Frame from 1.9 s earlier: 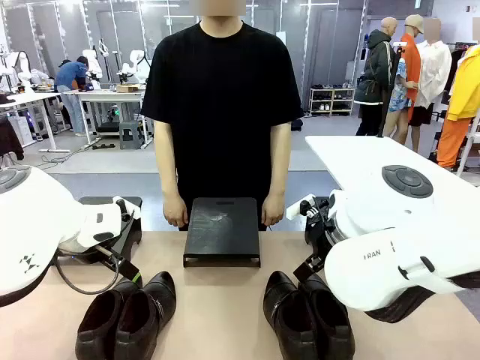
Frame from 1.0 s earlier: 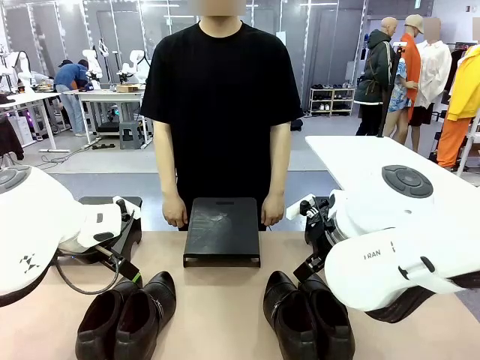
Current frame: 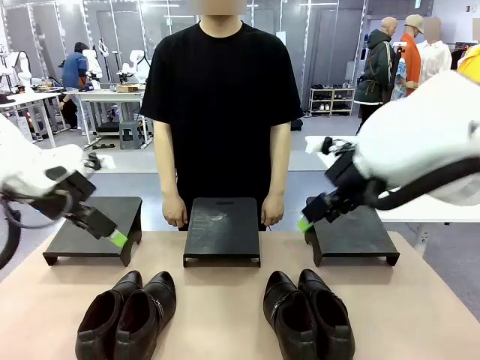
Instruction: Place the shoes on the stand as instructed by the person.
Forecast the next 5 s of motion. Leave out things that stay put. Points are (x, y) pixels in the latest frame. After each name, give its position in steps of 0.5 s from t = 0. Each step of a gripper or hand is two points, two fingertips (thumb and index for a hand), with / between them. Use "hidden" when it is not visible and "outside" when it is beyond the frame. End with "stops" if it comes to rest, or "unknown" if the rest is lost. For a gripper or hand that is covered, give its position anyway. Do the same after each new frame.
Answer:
hand on the left: (186, 222)/(181, 227) (186, 222)/(181, 226) (187, 221)/(182, 226) (188, 220)/(183, 225) (187, 204)/(183, 209) (177, 130)/(178, 136) (191, 122)/(192, 135) (207, 166)/(209, 188) (205, 169)/(208, 191) (208, 164)/(208, 186) (212, 157)/(208, 178)
hand on the right: (263, 221)/(268, 225) (263, 221)/(268, 225) (263, 221)/(268, 225) (264, 220)/(269, 224) (267, 220)/(272, 224) (273, 220)/(278, 224) (273, 219)/(278, 224) (265, 217)/(270, 220) (266, 215)/(270, 219) (270, 214)/(274, 218) (275, 213)/(280, 217)
robot's left gripper: (124, 244)/(105, 235) (51, 224)/(51, 229) outside outside outside outside outside outside outside outside outside
robot's right gripper: (325, 222)/(300, 230) (375, 214)/(368, 200) outside outside outside stops

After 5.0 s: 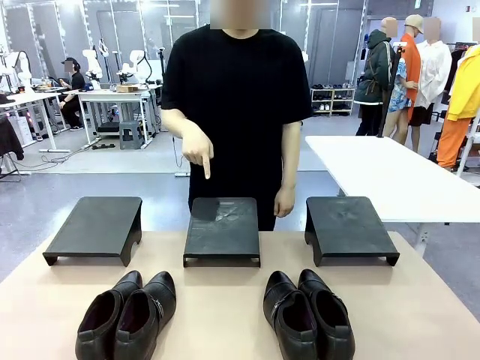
pair of black dress shoes: (126, 319) (126, 319) (126, 319) (126, 319) (126, 319) (126, 319) (126, 319) (126, 319) (126, 319) (123, 303) (120, 288)
hand on the left: (212, 157)/(208, 178) (218, 158)/(213, 181) (223, 160)/(217, 182) (222, 159)/(217, 181) (221, 159)/(217, 180) (220, 159)/(214, 181) (218, 159)/(212, 180) (218, 159)/(212, 181) (217, 159)/(212, 180) (217, 157)/(212, 178) (217, 154)/(212, 175)
hand on the right: (275, 213)/(280, 217) (282, 212)/(286, 216) (286, 211)/(291, 215) (282, 212)/(286, 216) (277, 213)/(282, 217) (276, 215)/(281, 219) stops
robot's left gripper: outside (51, 247)/(26, 250) (90, 287)/(52, 286) (115, 299)/(77, 298) (131, 302)/(91, 302) (136, 314)/(97, 315) (138, 323)/(111, 323) (131, 323)/(119, 323) (127, 324)/(123, 323) (125, 298)/(122, 298) (120, 275)/(116, 275)

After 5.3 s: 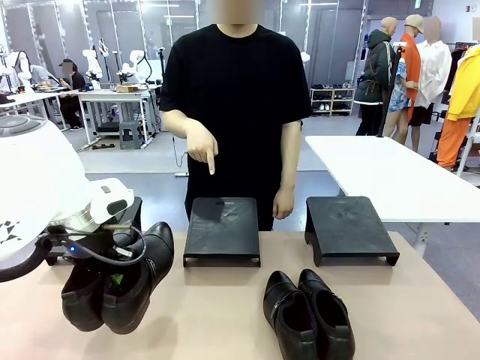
pair of black dress shoes: (118, 278) (134, 265) (162, 240) (189, 216) (206, 211) (220, 212) (220, 216) stops
hand on the left: (217, 153)/(212, 174) (216, 152)/(212, 173) (216, 150)/(212, 171) (217, 148)/(213, 168) (216, 148)/(213, 168) (216, 148)/(212, 168) (216, 148)/(212, 168) (216, 148)/(212, 169) (216, 149)/(212, 170) (215, 151)/(211, 171) (207, 170)/(202, 186)
robot's left gripper: (119, 278)/(115, 278) (122, 276)/(118, 276) (157, 246)/(154, 246) (191, 218)/(187, 218) (208, 211)/(205, 211) (221, 217)/(218, 217) (221, 216)/(218, 216) (223, 215)/(220, 215) (226, 216)/(217, 216) (235, 214)/(210, 212) (238, 209)/(209, 208)

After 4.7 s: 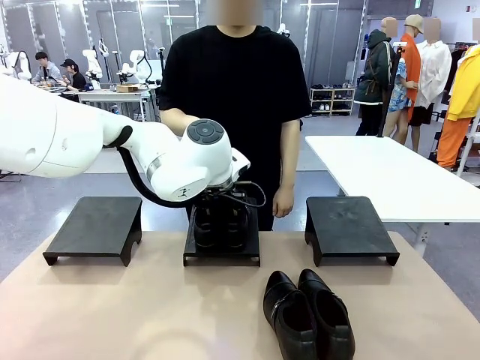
hand on the left: (214, 152)/(210, 173) (203, 182)/(197, 195) (193, 202)/(187, 208) (189, 213)/(184, 220) (192, 216)/(188, 222) (192, 217)/(188, 222) (191, 218)/(187, 223) (192, 217)/(188, 222) (193, 216)/(189, 220) (192, 219)/(187, 224) (190, 222)/(186, 227)
hand on the right: (274, 214)/(278, 218) (276, 214)/(281, 218) (276, 216)/(281, 219) (275, 215)/(281, 219) (273, 216)/(278, 220) (271, 216)/(276, 219) (270, 215)/(275, 219) (271, 216)/(276, 220) (272, 217)/(277, 220) (291, 166)/(302, 164) (309, 116)/(328, 108)
robot's left gripper: (236, 212)/(211, 211) (240, 208)/(210, 207) (239, 209)/(209, 208) (239, 209)/(209, 208) (239, 209)/(210, 208) (228, 201)/(198, 202) (205, 186)/(175, 195) (117, 171)/(100, 197) (40, 190)/(30, 222) outside outside

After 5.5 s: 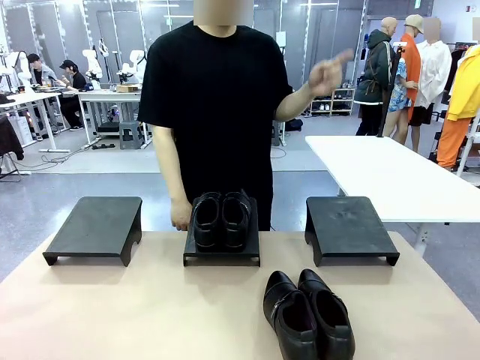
hand on the left: (189, 225)/(185, 230) (186, 227)/(181, 232) (187, 226)/(182, 232) (202, 218)/(198, 225) (215, 211)/(211, 218) (210, 212)/(205, 218) (196, 216)/(192, 222) (191, 219)/(186, 224) stops
hand on the right: (327, 65)/(353, 52) (312, 121)/(334, 122) (300, 166)/(319, 179) (304, 166)/(321, 181) (307, 166)/(324, 183) (308, 165)/(326, 184) (299, 166)/(319, 186) (294, 165)/(314, 184) (294, 163)/(313, 181) stops
robot's right gripper: outside outside outside outside outside (429, 270)/(405, 249) (385, 274)/(347, 263) (349, 292)/(309, 286) (338, 314)/(299, 309) (336, 322)/(297, 320) (332, 328)/(297, 328)

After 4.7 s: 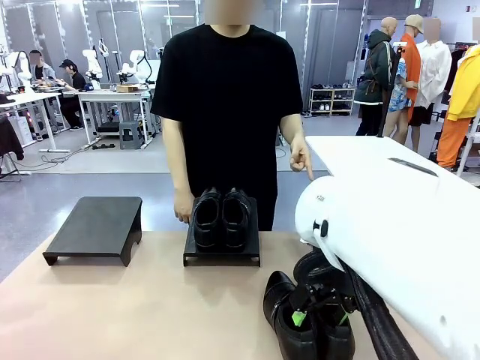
pair of black dress shoes: (309, 318) (309, 318) (309, 318) (307, 318) (308, 314) (331, 294) (348, 265) (360, 248) (366, 238) (374, 210) (360, 199)
hand on the right: (293, 161)/(312, 180) (293, 161)/(312, 180) (293, 160)/(312, 179) (293, 160)/(313, 179) (292, 160)/(316, 179) (292, 160)/(317, 179) (291, 160)/(317, 178) (291, 159)/(315, 178) (290, 157)/(315, 176) (289, 156)/(314, 173) (289, 155)/(314, 170)
robot's right gripper: (335, 324)/(297, 323) (325, 334)/(302, 335) (318, 341)/(305, 342) (316, 339)/(312, 340) (316, 332)/(313, 333) (348, 310)/(345, 311) (365, 271)/(362, 271) (376, 261)/(373, 260) (379, 265)/(375, 265) (387, 222)/(383, 221) (369, 212)/(366, 212)

